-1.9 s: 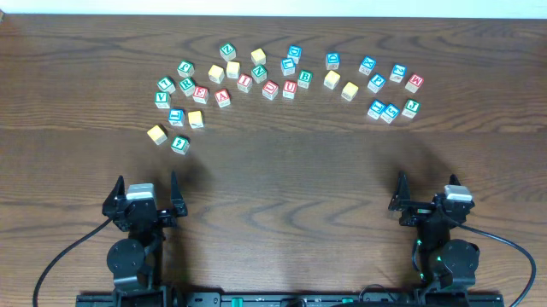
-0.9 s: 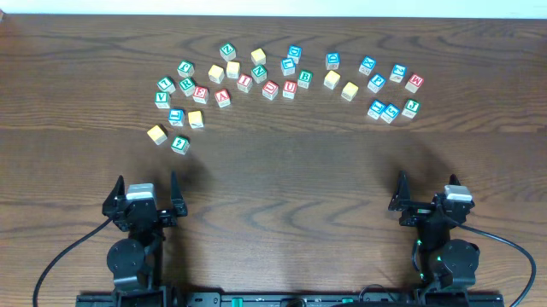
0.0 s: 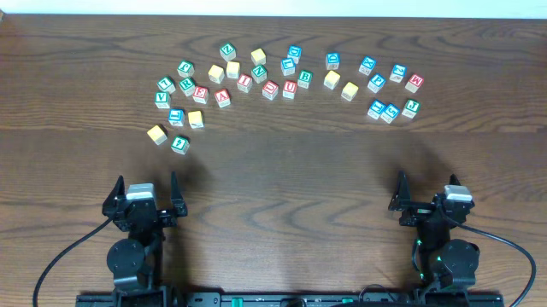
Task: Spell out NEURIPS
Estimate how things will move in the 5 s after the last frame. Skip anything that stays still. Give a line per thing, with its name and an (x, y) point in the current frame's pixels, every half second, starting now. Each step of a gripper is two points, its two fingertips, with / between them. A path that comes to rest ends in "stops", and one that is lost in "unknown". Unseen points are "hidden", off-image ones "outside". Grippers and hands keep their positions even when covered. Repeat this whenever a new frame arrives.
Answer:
robot's left gripper: (123, 177)/(171, 173) (123, 177)/(171, 173) (124, 178)/(171, 173) (126, 174)/(173, 171) (116, 139)/(165, 138) (141, 107)/(189, 109) (175, 106)/(219, 110) (175, 107)/(220, 109) (176, 103)/(220, 99) (168, 97)/(213, 92) (166, 97)/(211, 92)
robot's right gripper: (403, 171)/(449, 175) (403, 171)/(449, 175) (403, 171)/(449, 175) (403, 171)/(449, 175) (402, 171)/(449, 175) (402, 171)/(449, 175) (402, 171)/(449, 175) (402, 171)/(449, 175) (404, 171)/(451, 175) (419, 154)/(468, 160) (421, 91)/(473, 97)

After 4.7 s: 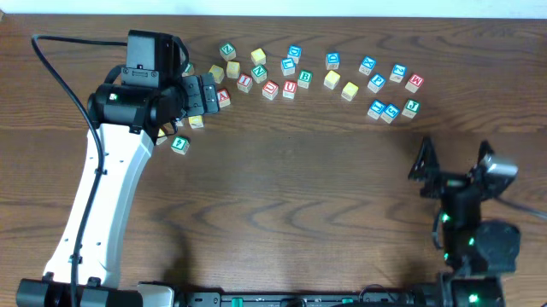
robot's left gripper: (167, 96)/(211, 91) (166, 97)/(211, 92) (166, 98)/(211, 92) (166, 99)/(211, 93) (166, 100)/(211, 95) (166, 101)/(211, 96) (140, 102)/(186, 93) (125, 105)/(171, 94) stops
robot's right gripper: (427, 130)/(479, 136) (414, 75)/(466, 80) (400, 64)/(445, 69) (380, 53)/(417, 59) (331, 45)/(365, 49) (292, 86)/(328, 81) (263, 57)/(295, 53) (246, 41)/(270, 47) (246, 59)/(268, 66) (249, 65)/(269, 72) (255, 66)/(266, 70)

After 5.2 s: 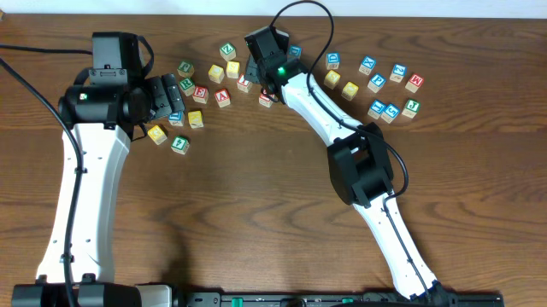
robot's right gripper: (256, 68)/(266, 71) (259, 78)/(273, 78) (259, 73)/(276, 72) (255, 70)/(269, 69) (258, 67)/(269, 67) (258, 68)/(270, 68) (261, 70)/(268, 70) (267, 77)/(274, 76) (267, 103)/(273, 99) (271, 126)/(275, 121) (267, 138)/(276, 122)

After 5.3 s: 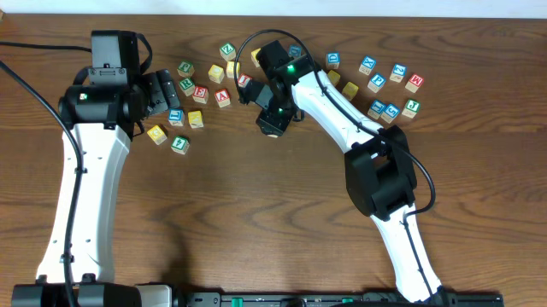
robot's right gripper: (266, 132)/(274, 117) (264, 136)/(274, 119) (265, 139)/(274, 121) (263, 139)/(272, 123) (265, 109)/(281, 93) (280, 97)/(295, 92) (278, 130)/(284, 129) (287, 141)/(289, 141) (288, 145)/(289, 144) (279, 137)/(280, 136) (281, 142)/(283, 142)

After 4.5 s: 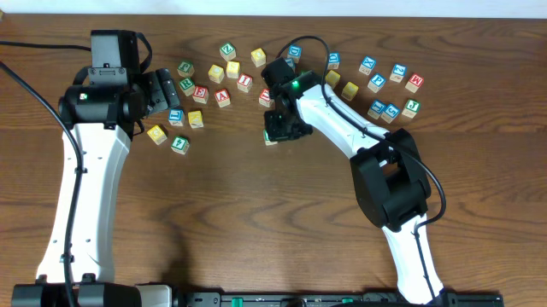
green N block: (270, 136) (268, 136) hidden hidden hidden (267, 122) (267, 122) (267, 122) (266, 123) stops
robot's right gripper: (279, 137)/(280, 136) (281, 142)/(283, 142) (270, 150)/(270, 150) (265, 140)/(265, 140) (258, 138)/(258, 138) (271, 102)/(273, 102) (261, 94)/(263, 94) (260, 104)/(262, 103) (263, 103)/(264, 103) (266, 115)/(266, 115) (264, 117)/(264, 117)

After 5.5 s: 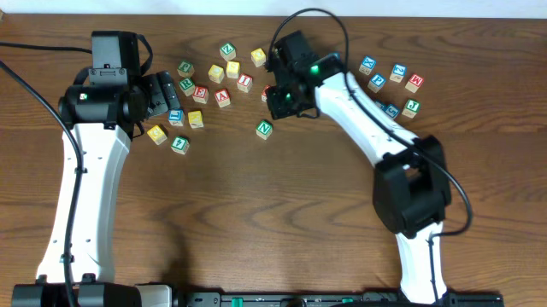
green N block: (264, 130) (264, 130) (264, 130) (263, 129) (260, 128) (257, 125) (255, 125) stops
robot's right gripper: (276, 109)/(276, 109) (286, 125)/(286, 125) (286, 134)/(286, 134) (274, 133)/(274, 133) (269, 129)/(269, 129) (264, 123)/(264, 123) (262, 118)/(262, 117) (255, 110)/(257, 109) (258, 114)/(258, 114) (254, 111)/(256, 111) (252, 113)/(253, 113)

